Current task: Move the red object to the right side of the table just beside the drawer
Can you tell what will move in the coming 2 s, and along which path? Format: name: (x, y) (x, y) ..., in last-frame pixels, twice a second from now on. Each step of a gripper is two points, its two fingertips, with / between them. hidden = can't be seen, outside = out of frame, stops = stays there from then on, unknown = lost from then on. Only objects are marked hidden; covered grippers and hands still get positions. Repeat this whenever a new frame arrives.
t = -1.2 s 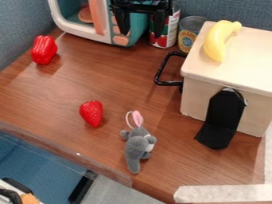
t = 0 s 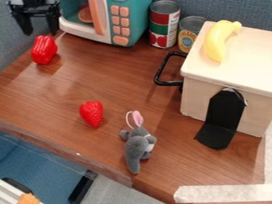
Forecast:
red toy bell pepper: (44, 49) (46, 50) (47, 45) (79, 50) (110, 60)
black robot gripper: (28, 35)/(54, 35) (32, 48)/(57, 49) (36, 52)/(60, 52) (67, 55)/(92, 57) (98, 63)/(124, 68)

